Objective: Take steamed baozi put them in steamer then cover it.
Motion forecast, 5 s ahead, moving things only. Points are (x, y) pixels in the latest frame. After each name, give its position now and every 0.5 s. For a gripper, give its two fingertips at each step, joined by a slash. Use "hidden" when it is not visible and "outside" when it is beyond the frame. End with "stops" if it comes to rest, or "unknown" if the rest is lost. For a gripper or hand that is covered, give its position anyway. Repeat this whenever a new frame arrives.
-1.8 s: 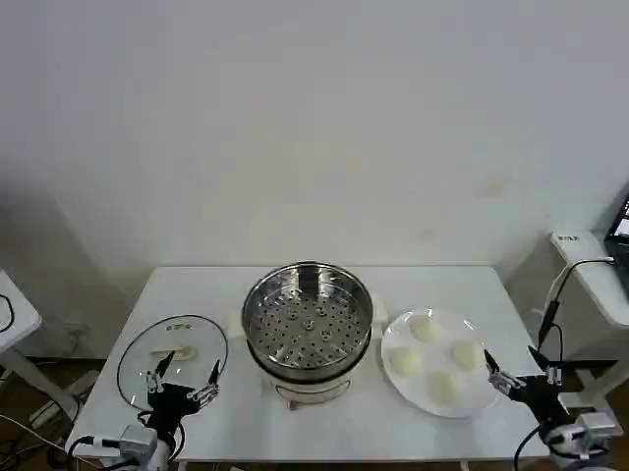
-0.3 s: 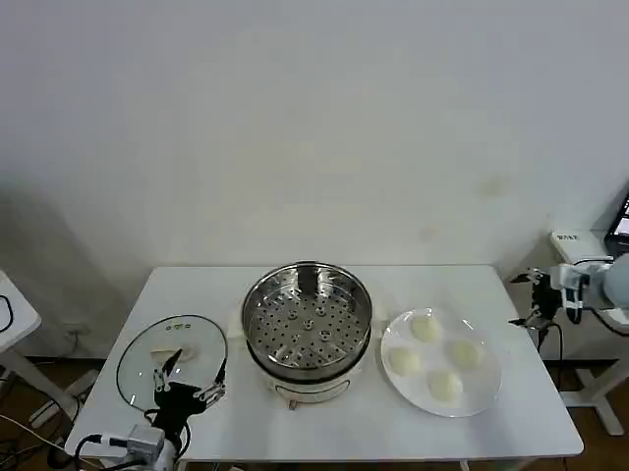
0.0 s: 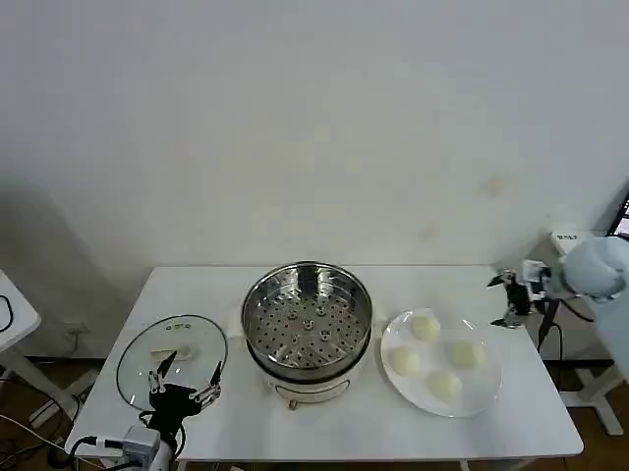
white baozi: (426, 328) (426, 328) (426, 328) (426, 328) (426, 328) (426, 328) (430, 316) (405, 288) (369, 263) (324, 263) (307, 270)
robot's right gripper: (472, 327)/(469, 296) (447, 335)/(443, 306) (435, 338)/(431, 310) (431, 341)/(429, 313) (428, 341)/(427, 317) (428, 338)/(427, 318) (429, 321)/(429, 300) (402, 287)/(403, 264) (351, 267)/(348, 244) (317, 272)/(299, 252) (321, 279)/(297, 270)

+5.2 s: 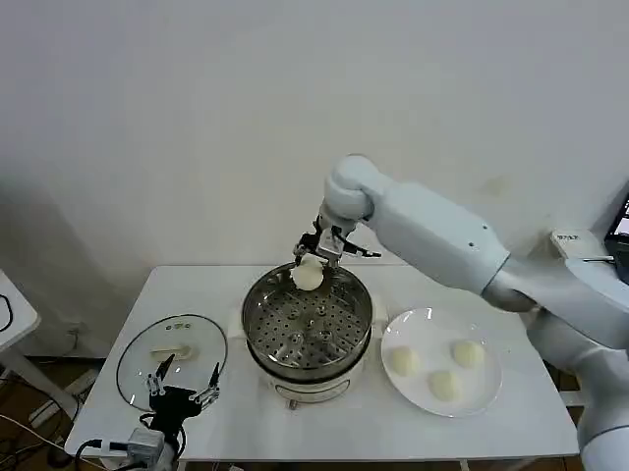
white baozi: (308, 275) (308, 282) (304, 289) (303, 293) stops
robot's right gripper: (323, 282)/(298, 276) (324, 288)/(300, 283) (316, 296)/(292, 290) (316, 299)/(286, 290) (315, 292)/(286, 281) (319, 275)/(290, 255) (367, 268)/(350, 236) (401, 302)/(392, 270) (401, 333)/(395, 303) (397, 351)/(392, 322) (399, 361)/(394, 332)

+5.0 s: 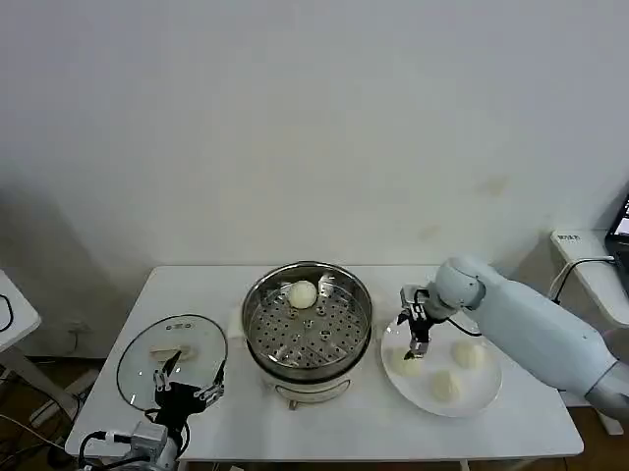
white baozi: (405, 360) (405, 360) (405, 360) (404, 359) (407, 351) (416, 320) (398, 274) (344, 266) (302, 291) (284, 310) (276, 316)
robot's left gripper: (186, 347)/(224, 355) (188, 348)/(226, 356) (187, 349)/(225, 358) (188, 349)/(225, 357) (188, 348)/(226, 356) (189, 344)/(227, 352) (186, 342)/(224, 350) (180, 341)/(219, 348) (174, 340)/(214, 345) stops
robot's right gripper: (399, 361)/(394, 332) (401, 374)/(395, 345) (405, 377)/(398, 348) (403, 374)/(398, 352) (406, 366)/(402, 344) (419, 326)/(415, 303) (390, 276)/(386, 250) (327, 284)/(322, 259) (296, 318)/(290, 294) (282, 329)/(276, 306) (272, 332)/(268, 310)

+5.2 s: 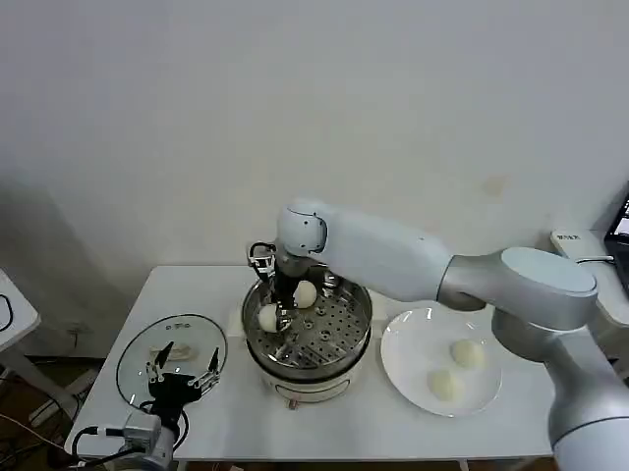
white baozi: (444, 386) (444, 386) (444, 386) (444, 386) (444, 386) (444, 386) (444, 386) (444, 386) (444, 373) (444, 353) (443, 333)
robot's left gripper: (177, 337)/(217, 342) (178, 336)/(217, 341) (180, 339)/(219, 346) (180, 348)/(219, 356) (181, 353)/(220, 361) (182, 355)/(221, 363) (182, 356)/(221, 364) (183, 355)/(221, 363) stops
robot's right gripper: (273, 334)/(268, 310) (272, 332)/(266, 302) (325, 313)/(317, 281) (418, 332)/(408, 298) (450, 379)/(437, 344) (459, 402)/(444, 369) (457, 400)/(443, 369) (451, 403)/(438, 372) (451, 404)/(440, 378) (452, 394)/(442, 368) (441, 337)/(433, 311)

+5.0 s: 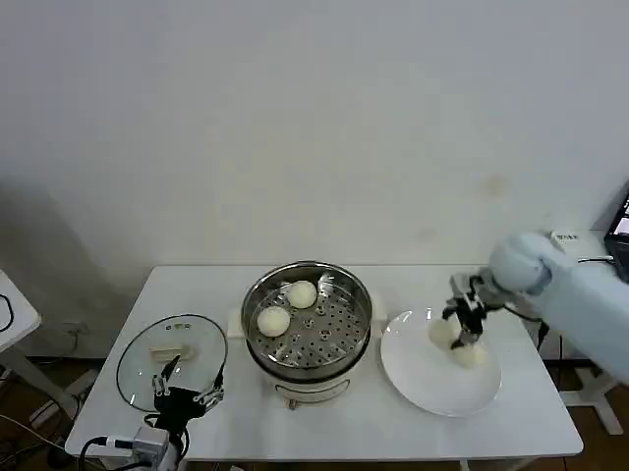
white baozi: (443, 333) (388, 287) (350, 284) (322, 310) (312, 331) (306, 350) stops
robot's left gripper: (185, 351)/(223, 359) (178, 350)/(217, 358) (173, 352)/(212, 359) (172, 353)/(212, 359) (170, 353)/(210, 358) (170, 351)/(210, 357) (170, 351)/(210, 357) (175, 350)/(214, 356) (181, 346)/(220, 354) (186, 350)/(225, 358) (186, 354)/(224, 361)
robot's right gripper: (441, 337)/(433, 311) (385, 286)/(377, 259) (326, 302)/(305, 279) (330, 325)/(302, 314) (325, 348)/(295, 342) (321, 357)/(291, 353) (324, 354)/(289, 347) (341, 320)/(308, 304) (407, 306)/(391, 275) (457, 338)/(447, 306) (471, 355)/(462, 325)

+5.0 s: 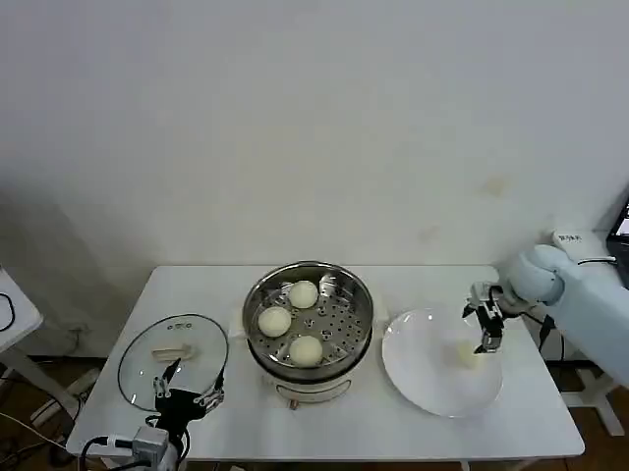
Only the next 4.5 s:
white baozi: (468, 353) (468, 353) (468, 353) (468, 353) (468, 352) (462, 334) (429, 293) (366, 268) (339, 294) (342, 319)
robot's left gripper: (186, 354)/(224, 361) (185, 356)/(223, 364) (186, 357)/(223, 364) (185, 358)/(222, 365) (186, 357)/(223, 364) (188, 353)/(225, 361) (187, 349)/(225, 356) (178, 341)/(218, 348) (174, 337)/(214, 344) (176, 335)/(216, 342)
robot's right gripper: (471, 355)/(462, 325) (469, 365)/(461, 336) (469, 370)/(460, 341) (468, 370)/(459, 342) (467, 369)/(459, 345) (467, 351)/(461, 329) (425, 304)/(421, 280) (357, 278)/(352, 252) (332, 313)/(326, 289) (342, 340)/(335, 316)

